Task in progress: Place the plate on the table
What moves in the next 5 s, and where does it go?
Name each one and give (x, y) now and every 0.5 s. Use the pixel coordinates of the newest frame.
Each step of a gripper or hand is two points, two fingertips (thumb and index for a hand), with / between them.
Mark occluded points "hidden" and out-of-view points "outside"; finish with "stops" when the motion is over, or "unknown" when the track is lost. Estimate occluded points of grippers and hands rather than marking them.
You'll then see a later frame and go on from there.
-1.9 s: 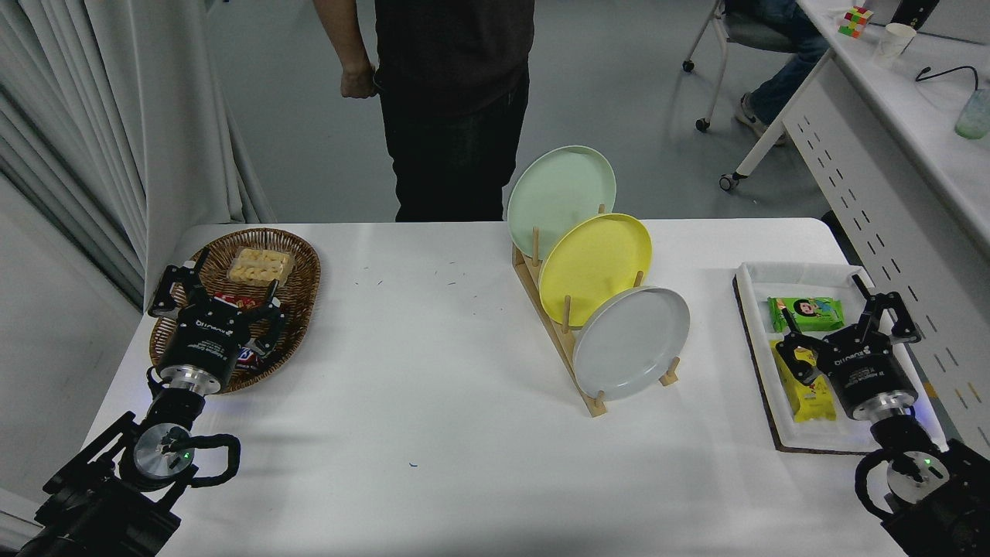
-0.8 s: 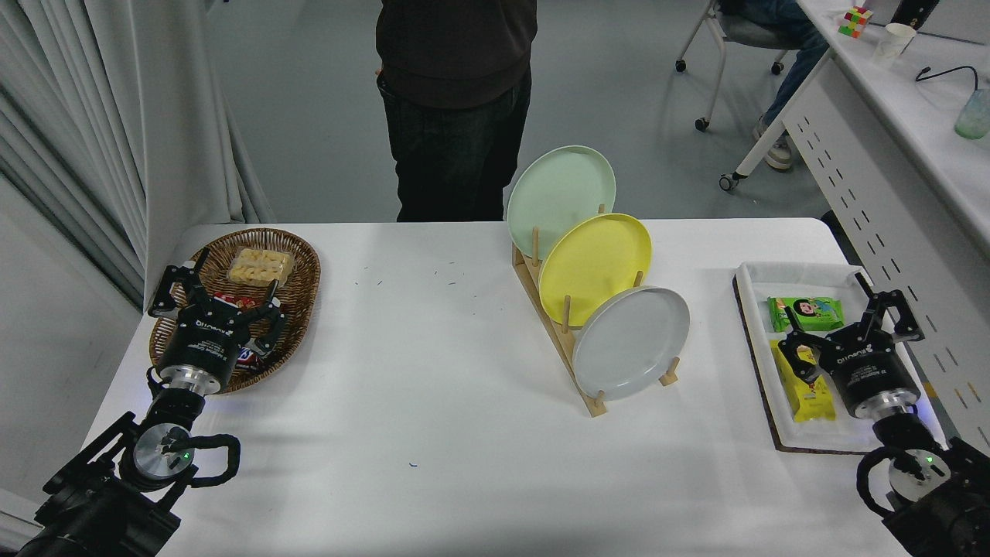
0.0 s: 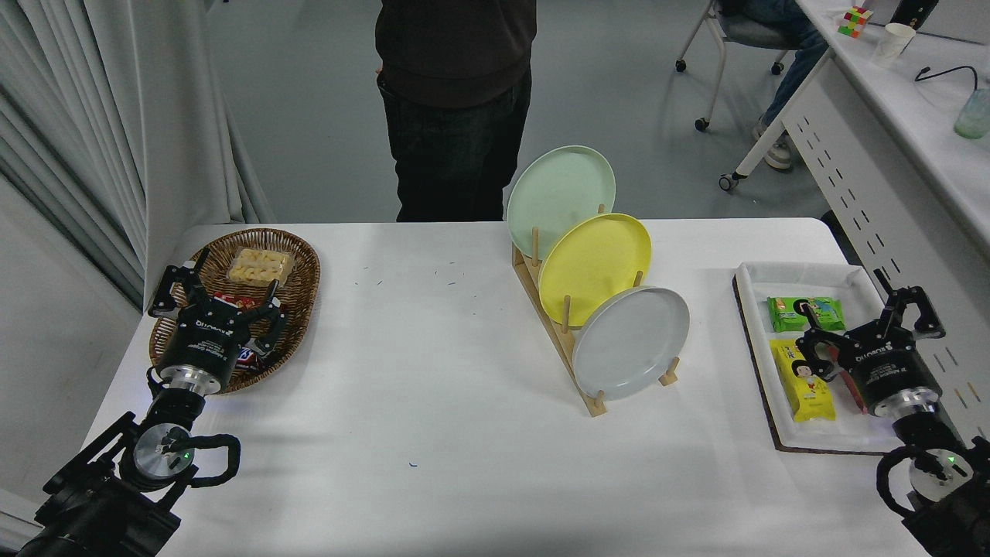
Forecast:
robot's right gripper: (879, 270)/(812, 301) (870, 249)/(803, 282) (871, 248)/(806, 288) (851, 251)/(792, 297) (819, 248)/(767, 300) (805, 251)/(755, 306) (787, 250)/(742, 309) (761, 239)/(721, 300) (706, 256)/(678, 320) (653, 255)/(633, 321) (631, 245)/(624, 313)

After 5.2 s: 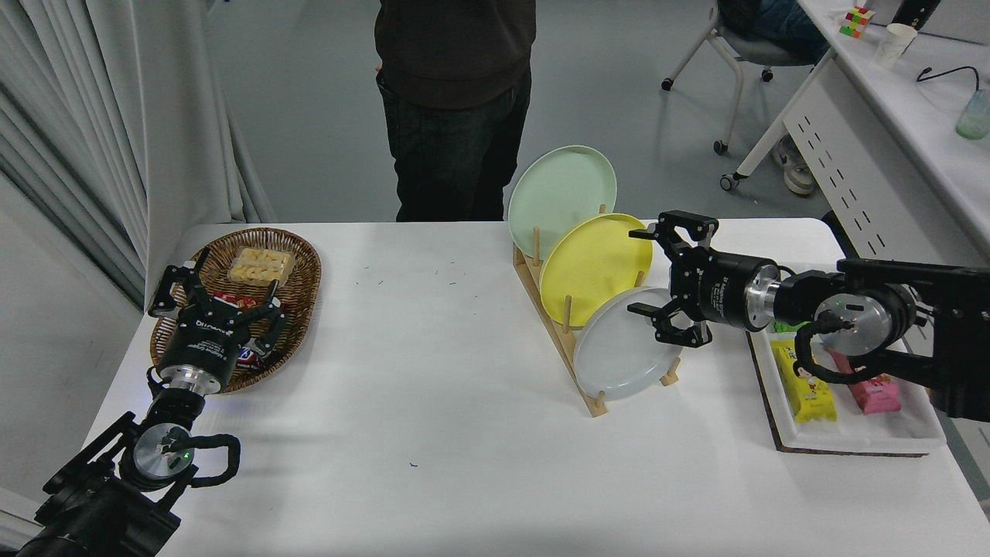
robot's right gripper: (631, 233)/(627, 301) (645, 239)/(643, 305) (650, 249)/(648, 309) (659, 250)/(656, 303) (656, 260)/(651, 307) (636, 275)/(632, 320) (624, 281)/(620, 314) (626, 269)/(623, 302) (632, 266)/(634, 299) (636, 267)/(640, 296) (638, 274)/(641, 300)

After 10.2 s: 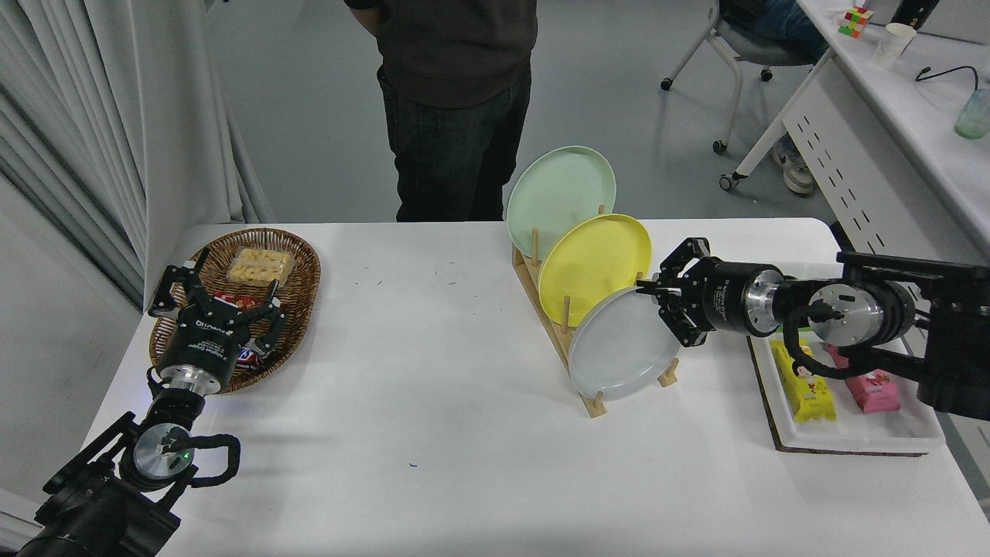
grey plate: (626, 342) (625, 340) (624, 338) (621, 332) (613, 316) (605, 295) (596, 257) (584, 209) (568, 174) (542, 174) (514, 210)
human hand: outside outside outside outside outside outside outside outside (398, 58)/(408, 69) (424, 54)/(437, 67) (457, 62)/(470, 76)
robot's right gripper: (640, 281)/(640, 283) (638, 279)/(638, 279) (637, 278)/(637, 278) (635, 271)/(635, 271) (626, 255)/(626, 255) (618, 230)/(618, 230) (612, 190)/(612, 190) (604, 123)/(604, 123) (594, 71)/(594, 71) (557, 66)/(557, 66) (511, 108)/(511, 108)

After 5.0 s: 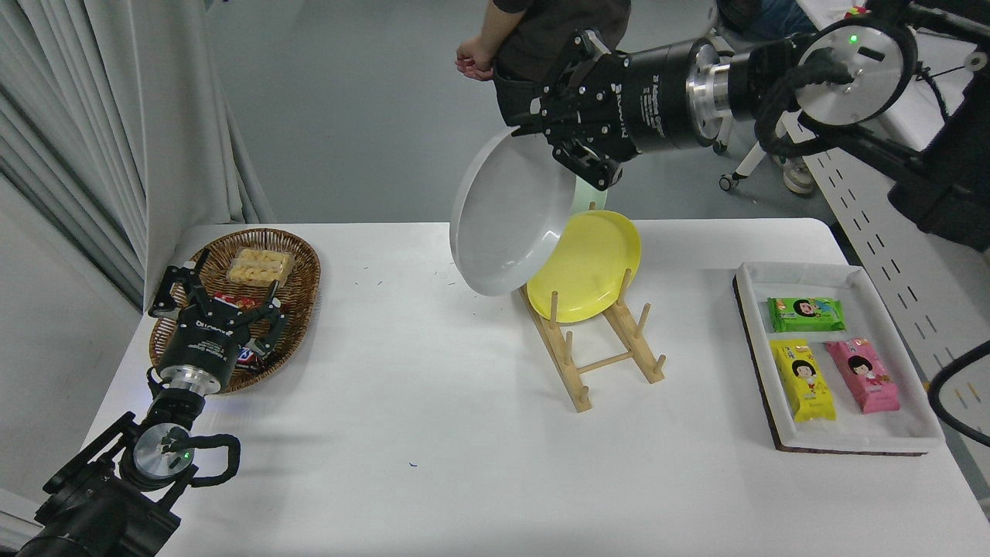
grey plate: (514, 210) (524, 313) (500, 366) (489, 390) (496, 432) (487, 425) (470, 386) (461, 373) (434, 381) (428, 403) (446, 438)
human hand: (458, 62)/(470, 76) (508, 73)/(518, 87) (550, 57)/(561, 71) (594, 29)/(602, 43) outside outside outside outside outside outside outside
robot's right gripper: (510, 110)/(510, 110) (506, 234)/(506, 234) (473, 292)/(473, 292) (457, 316)/(457, 316) (456, 368)/(456, 368) (439, 374)/(439, 374) (442, 324)/(442, 324) (443, 305)/(443, 305) (441, 317)/(441, 317) (435, 316)/(435, 316) (464, 361)/(464, 361)

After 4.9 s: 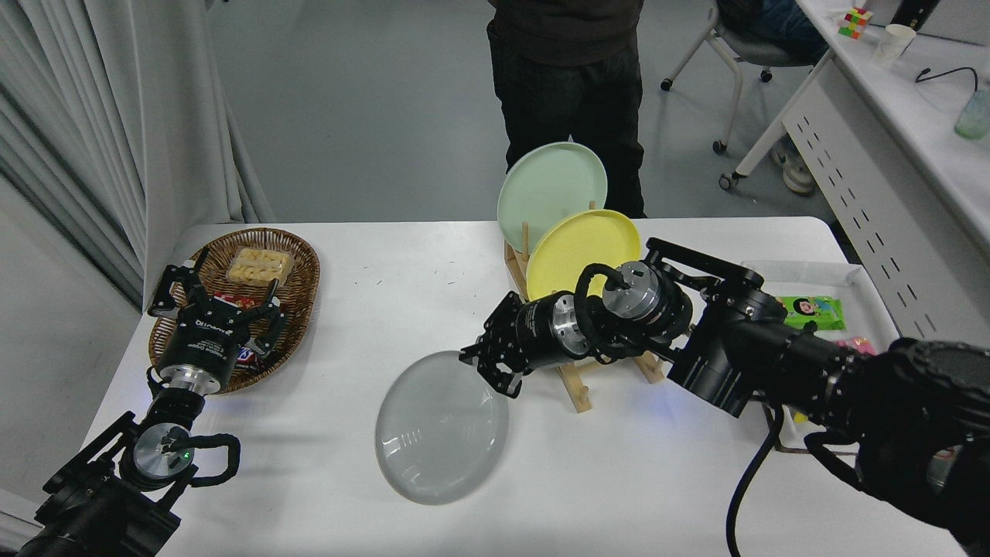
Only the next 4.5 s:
grey plate: (442, 427) (460, 467) (495, 481) (499, 477) (507, 470) (515, 467) (524, 463) (531, 464) (531, 464) (533, 473)
robot's right gripper: (459, 340)/(459, 340) (472, 394)/(472, 394) (505, 407)/(505, 407) (513, 401)/(513, 401) (521, 398)/(521, 398) (528, 396)/(528, 396) (538, 392)/(538, 392) (541, 394)/(541, 394) (541, 394)/(541, 394) (543, 379)/(540, 406)

